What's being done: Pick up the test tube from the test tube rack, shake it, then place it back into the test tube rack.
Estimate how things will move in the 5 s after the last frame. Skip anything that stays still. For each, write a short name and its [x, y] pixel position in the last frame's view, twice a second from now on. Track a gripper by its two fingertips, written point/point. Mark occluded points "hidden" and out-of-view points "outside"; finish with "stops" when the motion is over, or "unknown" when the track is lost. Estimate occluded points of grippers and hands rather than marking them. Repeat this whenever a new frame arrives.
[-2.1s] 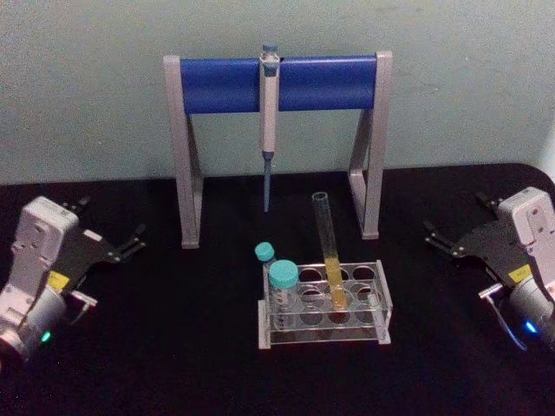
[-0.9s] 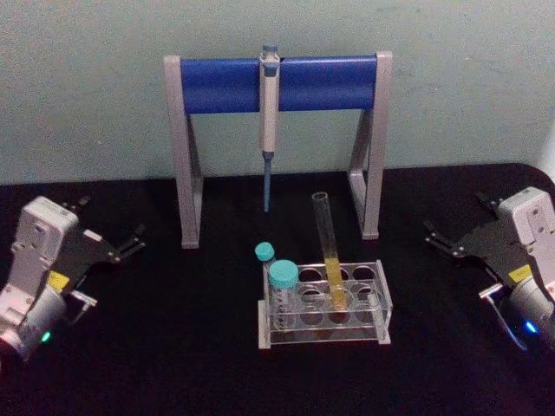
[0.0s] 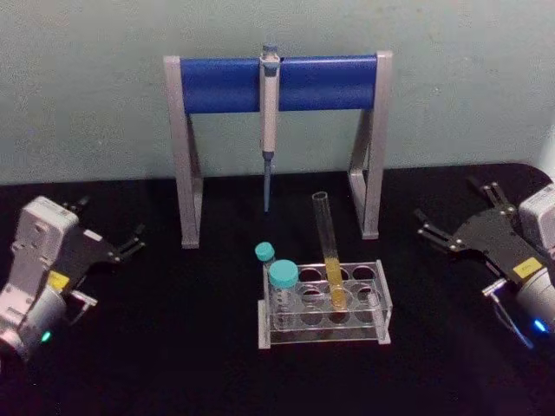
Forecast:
glass test tube with yellow liquid: [330, 255] [330, 255] [330, 255] [330, 255] [330, 255] [330, 255] [330, 255] [331, 255] [332, 254] [333, 243] [340, 220]
robot's right gripper: [422, 211]/[473, 179] [372, 221]/[416, 180] [332, 230]/[372, 188] [317, 227]/[354, 190] [309, 234]/[346, 201] [307, 240]/[342, 206] [307, 239]/[343, 206] [312, 233]/[335, 211] [321, 226]/[330, 218] [323, 223]/[331, 215] [336, 187]/[345, 179]

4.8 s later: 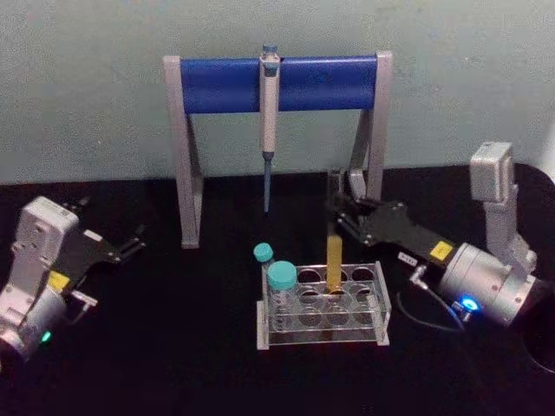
glass test tube with yellow liquid: [334, 231] [349, 202] [356, 186] [349, 205] [389, 216] [385, 184] [354, 193] [366, 223] [382, 204] [357, 201] [345, 216]
robot's right gripper: [329, 205]/[337, 198] [350, 166]/[360, 158] [360, 160]/[370, 151] [345, 177]/[354, 168] [379, 203]/[387, 192] [383, 162]/[395, 152] [353, 158]/[362, 150] [356, 197]/[363, 188] [380, 185]/[389, 175] [355, 167]/[365, 158] [334, 196]/[341, 186]

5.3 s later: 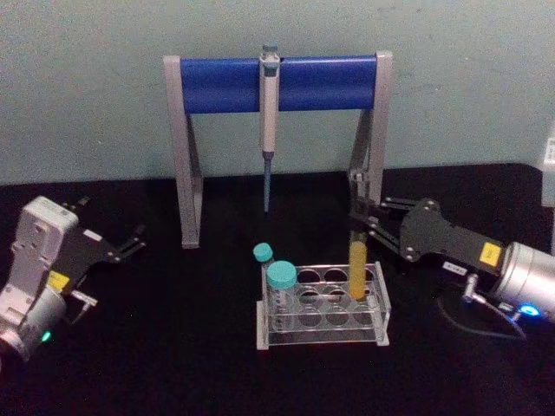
glass test tube with yellow liquid: [358, 235] [379, 213] [365, 221] [351, 229] [351, 224] [358, 213] [348, 219] [341, 228] [334, 237] [331, 246] [330, 252]
robot's right gripper: [351, 212]/[357, 200] [370, 196]/[379, 185] [347, 174]/[357, 165] [330, 189]/[337, 180] [362, 195]/[369, 185] [356, 191]/[364, 181] [345, 197]/[353, 188] [334, 204]/[342, 194] [329, 212]/[337, 203] [326, 222]/[333, 213] [324, 229]/[331, 220]

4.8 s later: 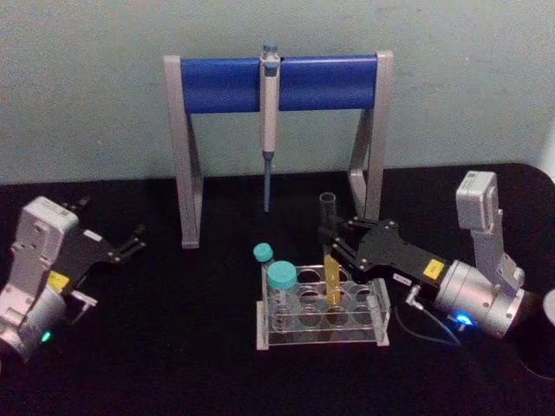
robot's right gripper: [324, 227]/[332, 218] [324, 231]/[331, 222] [324, 233]/[331, 224] [324, 233]/[331, 224] [318, 237]/[334, 218] [312, 246]/[341, 210] [315, 238]/[347, 199] [368, 178]/[415, 151] [389, 219]/[437, 201] [389, 227]/[436, 210] [389, 227]/[436, 209]

